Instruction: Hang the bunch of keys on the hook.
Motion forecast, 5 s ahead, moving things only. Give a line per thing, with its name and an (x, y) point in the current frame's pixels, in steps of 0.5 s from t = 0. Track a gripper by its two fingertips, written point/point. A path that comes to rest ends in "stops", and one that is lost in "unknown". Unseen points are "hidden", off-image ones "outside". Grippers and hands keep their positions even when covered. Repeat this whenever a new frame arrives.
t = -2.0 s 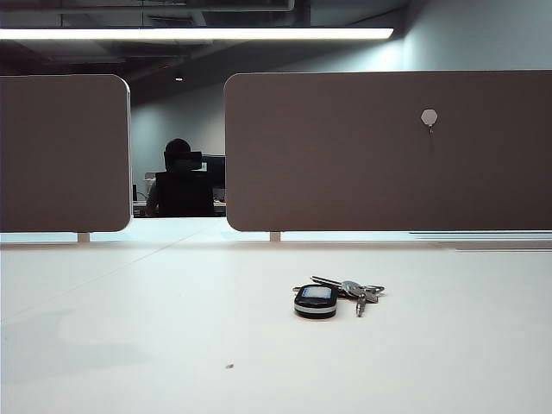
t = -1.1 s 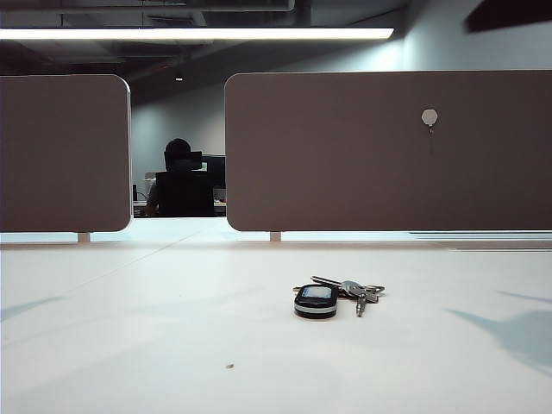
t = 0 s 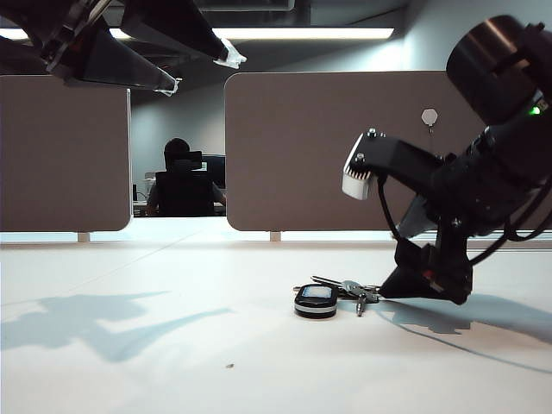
bunch of keys with black fob: (335, 298) (331, 297) (325, 297) (314, 297) (310, 297) (310, 297) (310, 297) (314, 298) (316, 303) (298, 221) (315, 136)
robot's left gripper: (174, 83)/(227, 54) (169, 88)/(223, 61) (167, 97)/(221, 71) (166, 99)/(221, 74) (165, 104)/(219, 79) (165, 104)/(219, 79) (165, 103)/(219, 78) (165, 103)/(219, 78) (165, 103)/(219, 78) (165, 101)/(219, 76) (174, 56)/(228, 19)
robot's right gripper: (382, 294)/(398, 237) (368, 296)/(382, 245) (369, 295)/(376, 265) (346, 300)/(350, 281) (353, 271)/(354, 268) (307, 190)/(337, 201) (317, 278)/(351, 288) (313, 285)/(325, 290) (311, 284)/(315, 285) (298, 157)/(301, 158) (324, 55)/(327, 57)

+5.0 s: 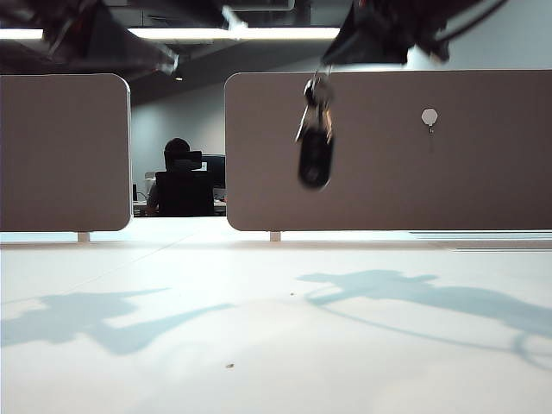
bunch of keys with black fob: (316, 135) (414, 92) (454, 144) (454, 242) (454, 242) (454, 242) (464, 243) (481, 244) (481, 244) (481, 244) (479, 238)
robot's left gripper: (174, 54)/(228, 17) outside (281, 12)/outside (282, 32)/(333, 11) (284, 53)/(336, 32) (284, 58)/(335, 37) (281, 64)/(333, 44) (281, 66)/(332, 48) stops
robot's right gripper: (324, 53)/(327, 55) (417, 16)/(420, 17) (445, 75)/(448, 75) (469, 140)/(471, 140) (490, 210)/(513, 208) (493, 245)/(516, 242) (504, 247)/(507, 247) (469, 156)/(471, 155) (490, 233)/(514, 227) (503, 236)/(526, 227) (506, 244)/(512, 242)

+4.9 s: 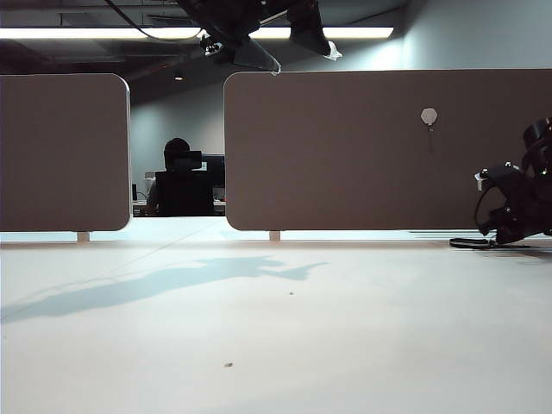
bunch of keys with black fob: (481, 244) (462, 196) (447, 143) (439, 162) (432, 170) (434, 163) (436, 170) stops
robot's left gripper: (278, 66)/(330, 51) (277, 61)/(329, 46) (277, 47)/(329, 31) (276, 37)/(328, 20) (276, 37)/(328, 20) (274, 37)/(327, 23) (274, 37)/(327, 23) (263, 6)/outside outside outside outside
robot's right gripper: (501, 245)/(519, 239) (469, 169)/(471, 169) (444, 101)/(446, 101) (435, 130)/(437, 130) (433, 136)/(435, 135) (437, 127)/(440, 127) (438, 138)/(443, 137) (447, 107)/(458, 106) (441, 51)/(443, 51) outside outside

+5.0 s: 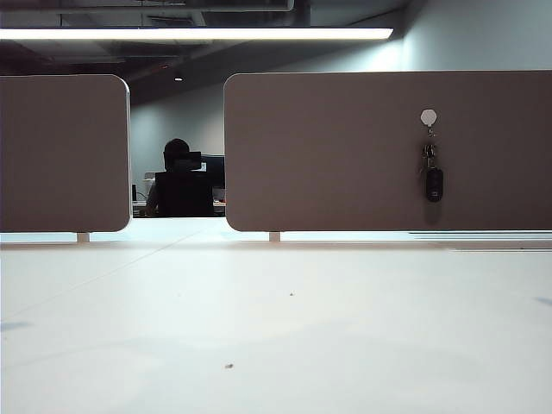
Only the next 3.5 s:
robot's left gripper: outside (39, 108)/(43, 105) (43, 153)/(47, 151) (37, 180)/(40, 178) outside/(1, 145) outside outside outside

